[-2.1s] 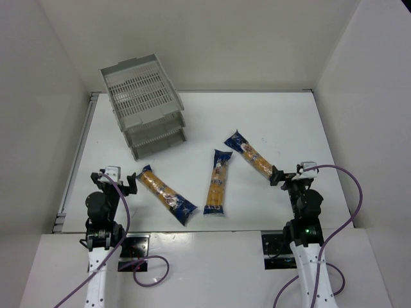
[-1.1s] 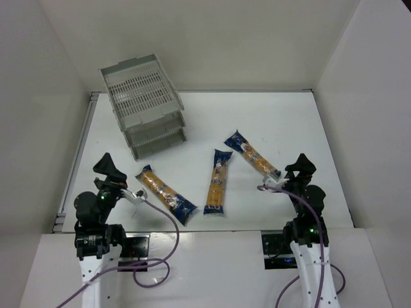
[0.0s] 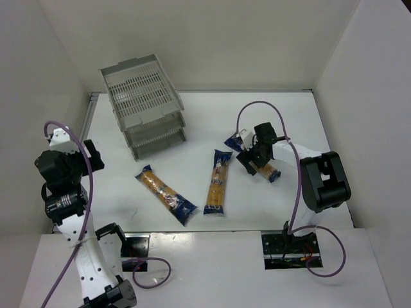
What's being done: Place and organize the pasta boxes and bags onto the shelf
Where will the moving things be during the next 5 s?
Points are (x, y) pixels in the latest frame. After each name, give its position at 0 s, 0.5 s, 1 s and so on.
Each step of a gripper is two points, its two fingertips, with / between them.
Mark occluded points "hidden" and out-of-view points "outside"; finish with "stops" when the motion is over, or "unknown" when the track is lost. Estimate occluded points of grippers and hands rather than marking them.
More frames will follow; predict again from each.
blue spaghetti bag: (252, 157) (247, 150) (253, 134) (209, 98) (147, 62) (140, 80) (141, 81) (140, 89) stops
robot's right gripper: (249, 171)/(261, 159) (246, 156)/(252, 153) (251, 140)/(257, 136) (184, 77)/(192, 71) (145, 74)/(152, 71) (137, 85)/(144, 82) (131, 82)/(148, 77) (144, 52)/(171, 49) (223, 174)/(243, 164) (214, 188)/(234, 185) (202, 191)/(217, 187)

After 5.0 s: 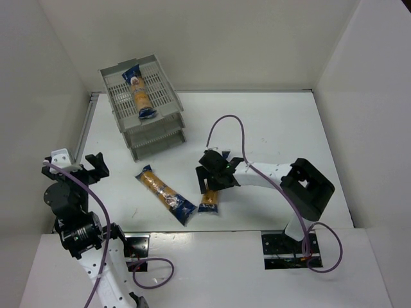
blue spaghetti bag: (214, 182) (204, 178) (207, 178) (207, 178) (203, 181) (200, 183) (200, 173) (184, 153) (168, 135) (157, 127) (155, 130)
robot's left gripper: (73, 159)/(99, 152) (71, 160)/(98, 152) (69, 161)/(96, 153) (69, 161)/(96, 153) (68, 161)/(95, 153) (64, 163)/(91, 153) (62, 164)/(89, 153) (63, 163)/(90, 153) (66, 162)/(93, 153) stops
robot's right gripper: (202, 191)/(220, 187) (204, 187)/(210, 183) (213, 192)/(223, 174) (204, 191)/(214, 174) (206, 188)/(209, 181) (204, 186)/(208, 179) (201, 174)/(206, 168) (180, 149)/(187, 144) (162, 132)/(169, 128) (155, 131)/(161, 128) (149, 135)/(163, 126)

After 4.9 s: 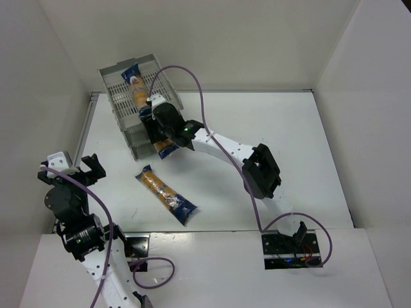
blue spaghetti bag: (155, 131) (154, 128) (151, 124) (145, 108) stops
blue spaghetti bag: (166, 194) (166, 194) (166, 194) (166, 194) (166, 194) (166, 193) (163, 192) (166, 187) (182, 177) (189, 165) (179, 157)
robot's left gripper: (67, 162)/(94, 154) (66, 163)/(94, 154) (66, 163)/(93, 154) (66, 163)/(93, 154) (66, 163)/(93, 154) (65, 163)/(93, 155) (69, 162)/(97, 154) (81, 157)/(108, 154) (83, 145)/(109, 143) (28, 167)/(59, 150) (25, 180)/(55, 163)
robot's right gripper: (148, 135)/(161, 128) (172, 149)/(172, 149) (168, 157)/(168, 157) (165, 143)/(165, 143) (167, 200)/(174, 179) (170, 207)/(182, 189) (164, 205)/(174, 190) (170, 199)/(173, 193) (191, 180)/(196, 174) (195, 168)/(200, 164) (180, 162)/(186, 159)

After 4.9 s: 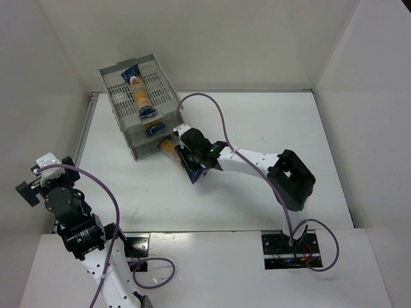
blue spaghetti bag: (182, 158) (166, 148) (168, 156) (159, 141) (152, 130) (151, 129) stops
robot's left gripper: (25, 180)/(54, 163) (27, 180)/(56, 164) (29, 178)/(59, 163) (30, 178)/(60, 163) (31, 178)/(60, 163) (31, 177)/(61, 163) (48, 165)/(79, 158) (104, 132)/(124, 149) (161, 96)/(176, 118) (173, 151)/(174, 172) (167, 141)/(166, 159)
robot's right gripper: (183, 164)/(188, 160) (167, 156)/(178, 151) (186, 171)/(186, 171) (177, 169)/(177, 169) (170, 143)/(170, 143) (230, 136)/(248, 122) (277, 127)/(301, 120) (260, 133)/(281, 124) (258, 126)/(279, 116) stops

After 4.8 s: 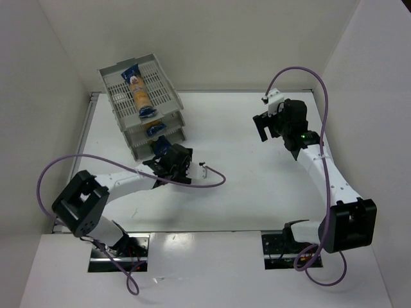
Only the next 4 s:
blue spaghetti bag: (139, 91) (138, 89) (137, 87) (135, 85) (133, 83) stops
blue spaghetti bag: (145, 108) (144, 105) (143, 103) (141, 101) (139, 99) stops
blue spaghetti bag: (150, 128) (149, 126) (147, 123) (145, 121) (143, 120) stops
grey three-tier shelf: (143, 106) (142, 104) (141, 102) (139, 101) (137, 99) stops
robot's left gripper: (175, 150)/(175, 170) (167, 137)/(165, 156) (163, 130)/(160, 148) (162, 128)/(159, 147) (155, 128)/(152, 146) (149, 128)/(147, 147) (150, 108)/(163, 126) outside/(33, 124) (32, 172)/(58, 152)
robot's right gripper: (260, 129)/(279, 118) (259, 128)/(279, 118) (260, 127)/(280, 117) (260, 128)/(281, 117) (260, 128)/(281, 117) (261, 130)/(282, 119) (263, 136)/(283, 124) (282, 138)/(307, 130) (297, 151)/(327, 147)

